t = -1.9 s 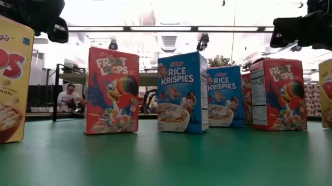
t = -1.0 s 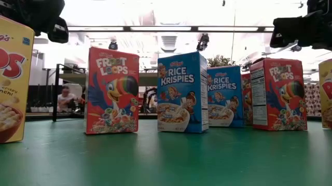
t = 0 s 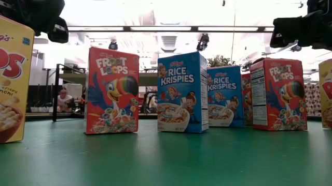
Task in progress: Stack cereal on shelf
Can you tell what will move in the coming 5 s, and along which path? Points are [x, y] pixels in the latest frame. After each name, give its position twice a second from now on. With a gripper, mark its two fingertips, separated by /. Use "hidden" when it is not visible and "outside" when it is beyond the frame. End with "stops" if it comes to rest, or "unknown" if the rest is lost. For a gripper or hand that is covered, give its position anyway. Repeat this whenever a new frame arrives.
robot's left gripper: [61, 3]/[61, 3] [61, 3]/[61, 3] outside outside outside outside outside outside outside stops
robot's right gripper: [272, 31]/[272, 31] [272, 31]/[272, 31] [263, 28]/[263, 28] [250, 13]/[250, 13] [216, 14]/[216, 14] [199, 28]/[199, 28] [191, 31]/[191, 32] [214, 44]/[214, 44] [212, 44]/[212, 45] [225, 50]/[221, 58] [225, 62]/[224, 67]

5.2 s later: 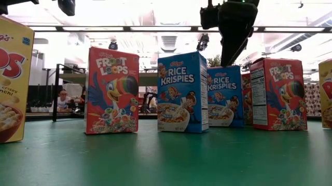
blue Rice Krispies box: [224, 97] [224, 97] [222, 90] [217, 79] [198, 68] [176, 57] [153, 46] [153, 53] [151, 55] [148, 56] [148, 56]
robot's right gripper: [226, 67]/[226, 71] [223, 71]/[224, 75] [224, 86]/[225, 87] [215, 69]/[216, 72] [207, 19]/[208, 25] [177, 17]/[178, 21] [149, 35]/[150, 36] [149, 42]/[152, 44] [148, 41]/[151, 44] [147, 43]/[149, 45] [142, 33]/[146, 36]

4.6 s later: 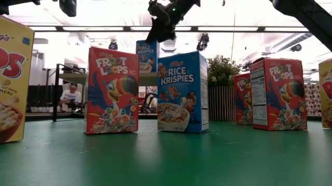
blue Rice Krispies box: [148, 56] [148, 56] [148, 56] [148, 56] [136, 58] [133, 60] [132, 60] [132, 60] [133, 60] [135, 61] [135, 61]
robot's right gripper: [146, 42]/[149, 45] [141, 26]/[145, 31] [155, 24]/[155, 25] [159, 59]/[159, 59] [142, 58]/[142, 58] [142, 61]/[142, 61] [140, 66]/[140, 66] [129, 69]/[129, 69] [127, 71]/[127, 71] [130, 72]/[131, 72] [132, 73]/[132, 73]

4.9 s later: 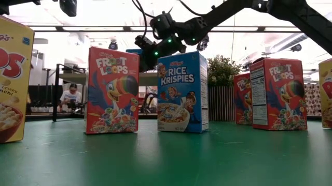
red Froot Loops box: [279, 95] [279, 95] [279, 95] [279, 95] [279, 95] [279, 95] [279, 95] [276, 92] [241, 38] [186, 17] [162, 27]
robot's right gripper: [131, 72]/[132, 72] [132, 55]/[132, 55] [153, 29]/[153, 30] [234, 41]/[234, 41] [256, 32]/[251, 38] [276, 40]/[265, 50] [287, 70]/[275, 75] [278, 64]/[270, 69] [241, 7]/[237, 18] outside [165, 15]/[165, 17]

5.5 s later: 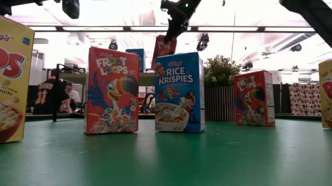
red Froot Loops box: [164, 54] [162, 59] [162, 60] stops
robot's left gripper: outside outside outside outside outside outside outside outside outside outside [19, 15]/[19, 15]
robot's right gripper: [164, 42]/[165, 43] [163, 48]/[165, 49] [164, 32]/[166, 34] [158, 35]/[158, 36] [161, 66]/[161, 66] [163, 68]/[163, 68] [160, 68]/[160, 68] [161, 68]/[161, 68] [163, 53]/[163, 53] [172, 38]/[172, 38] [179, 40]/[179, 40]

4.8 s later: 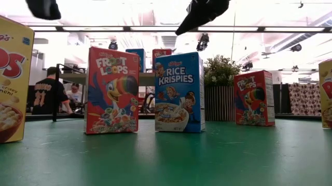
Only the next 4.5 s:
yellow Corn Pops box: hidden hidden hidden hidden hidden hidden hidden [105, 27] [104, 36] [103, 51]
robot's left gripper: [42, 17]/[42, 17] outside outside [4, 60]/outside outside outside [34, 22]/[21, 15] [100, 4]/outside [102, 34]/[99, 34] [103, 41]/[100, 42]
robot's right gripper: [177, 35]/[177, 35] [184, 53]/[184, 53] [181, 52]/[181, 52] [182, 53]/[182, 53] [183, 53]/[183, 53] [183, 53]/[183, 53] [183, 53]/[183, 53] stops

